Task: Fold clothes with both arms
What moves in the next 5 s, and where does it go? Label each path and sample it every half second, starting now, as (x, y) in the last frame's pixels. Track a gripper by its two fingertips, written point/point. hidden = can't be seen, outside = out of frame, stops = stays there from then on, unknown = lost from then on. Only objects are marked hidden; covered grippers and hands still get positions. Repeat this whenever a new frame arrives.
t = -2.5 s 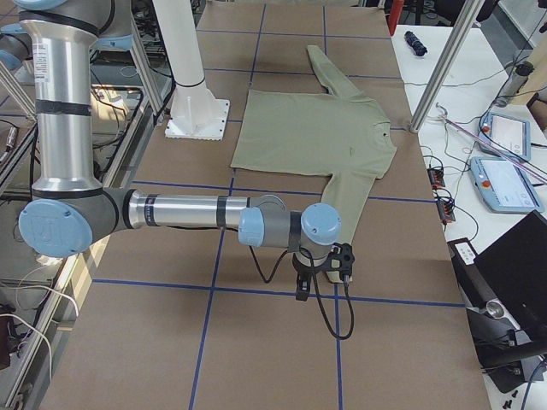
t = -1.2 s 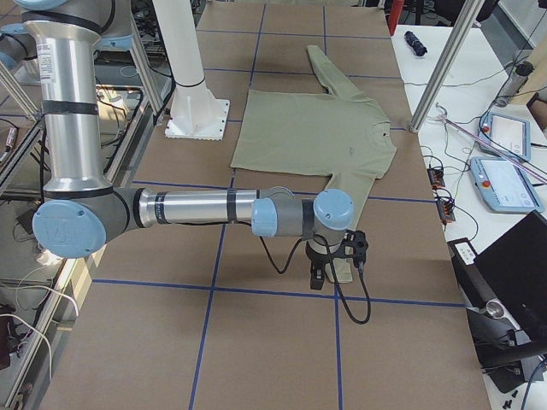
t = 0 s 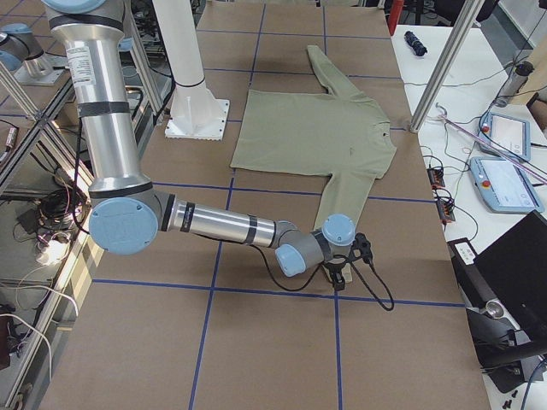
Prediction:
olive green long-sleeve shirt: (320, 139) (320, 139) (320, 139) (320, 139) (320, 139) (320, 139) (320, 138) (319, 137) (318, 134) (315, 129) (315, 129)
robot's right gripper: (327, 260)/(335, 285) (327, 261)/(335, 285) (332, 260)/(339, 283) (332, 262)/(339, 285) (333, 267)/(337, 283) (340, 269)/(340, 270) (342, 261)/(342, 262) (357, 211)/(357, 212) (367, 142)/(367, 142) (365, 75)/(365, 76) (345, 73)/(345, 74)

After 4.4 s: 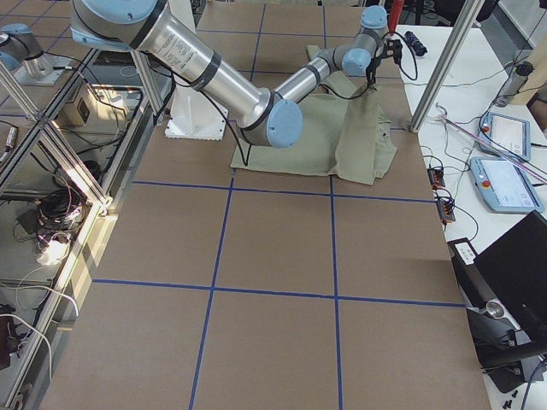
robot's left gripper: outside/(320, 6) outside/(320, 6) outside/(320, 6) outside/(321, 6) (326, 5)/(321, 12) (314, 33)/(314, 39) (312, 37)/(314, 45) (314, 41)/(317, 48) (313, 42)/(316, 50) (311, 42)/(314, 50) (308, 46)/(311, 53)
robot's right gripper: (370, 85)/(370, 86) (347, 70)/(347, 71) (341, 76)/(341, 77) (333, 61)/(335, 73) (338, 76)/(339, 92) (346, 118)/(346, 135) (340, 158)/(342, 176) (332, 170)/(335, 190) stops

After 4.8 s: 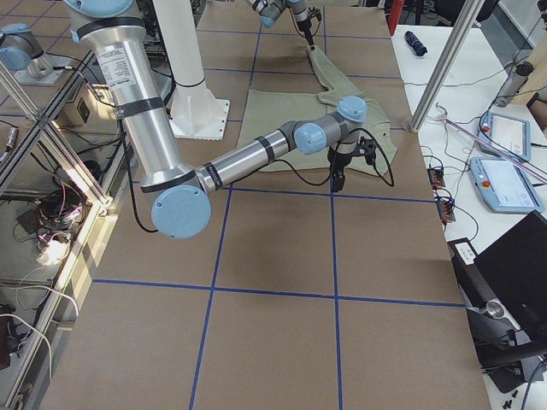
robot's left gripper: (310, 44)/(312, 51) (306, 47)/(309, 53) (304, 45)/(306, 52) (306, 47)/(308, 54) (306, 47)/(308, 54) (307, 48)/(309, 53) (308, 50)/(309, 52) (309, 51)/(309, 51) (316, 53)/(316, 53) (336, 58)/(336, 58) (351, 63)/(352, 63)
robot's right gripper: (332, 171)/(334, 191) (332, 170)/(334, 190) (332, 169)/(334, 189) (332, 169)/(334, 189) (332, 169)/(335, 189) (332, 168)/(334, 189) (332, 169)/(334, 189) (332, 169)/(334, 189) (328, 170)/(330, 191) (313, 186)/(313, 207) (301, 204)/(301, 226)

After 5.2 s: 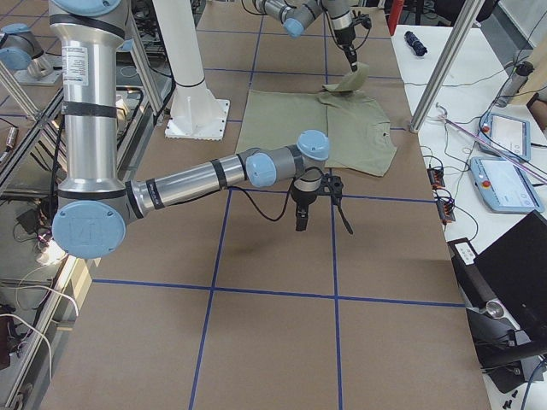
robot's left gripper: (354, 73)/(354, 74) (326, 108)/(327, 108) (319, 127)/(319, 128) (310, 138)/(311, 140) (311, 129)/(310, 136) (313, 104)/(311, 113) (309, 77)/(304, 86) (302, 62)/(296, 71) stops
robot's right gripper: (299, 207)/(299, 229) (298, 210)/(298, 232) (298, 210)/(297, 233) (299, 208)/(299, 230) (300, 201)/(300, 224) (302, 187)/(301, 210) (285, 161)/(281, 182) (259, 149)/(253, 166) (248, 153)/(242, 169) (244, 156)/(238, 171) (242, 158)/(237, 172)

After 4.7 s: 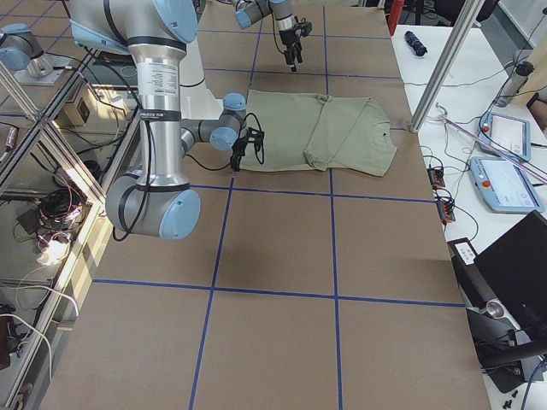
robot's left gripper: (301, 64)/(295, 72) (301, 64)/(295, 72) (301, 64)/(295, 72) (301, 64)/(295, 72) (294, 71)/(291, 79) (266, 86)/(266, 94) (260, 86)/(260, 96) (255, 88)/(255, 97) (252, 89)/(252, 98) (252, 93)/(252, 96) (248, 89)/(248, 89)
robot's right gripper: (243, 156)/(237, 171) (242, 159)/(237, 172) (240, 165)/(238, 171) (240, 166)/(239, 167) (241, 157)/(241, 158) (246, 153)/(245, 154) (248, 152)/(248, 153) stops

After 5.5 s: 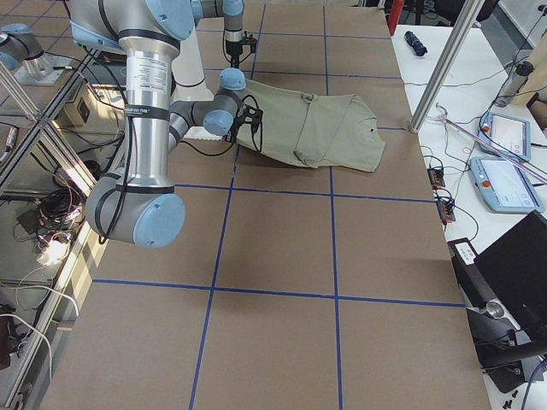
olive green long-sleeve shirt: (308, 127) (294, 126) (302, 128) (311, 130) (319, 131) stops
robot's left gripper: (239, 81)/(239, 81) (224, 68)/(223, 69) (242, 66)/(242, 66) (287, 67)/(287, 68) (321, 72)/(321, 72) (336, 84)/(336, 84) (340, 88)/(340, 89) (345, 85)/(345, 86) (345, 87)/(346, 87) (343, 89)/(343, 89) (342, 83)/(344, 91)
robot's right gripper: (237, 143)/(237, 143) (218, 130)/(218, 130) (254, 133)/(253, 133) (296, 137)/(296, 138) (335, 146)/(335, 146) (350, 156)/(349, 157) (352, 159)/(352, 160) (354, 157)/(354, 158) (356, 157)/(356, 158) (356, 158)/(356, 159) (353, 147)/(349, 160)

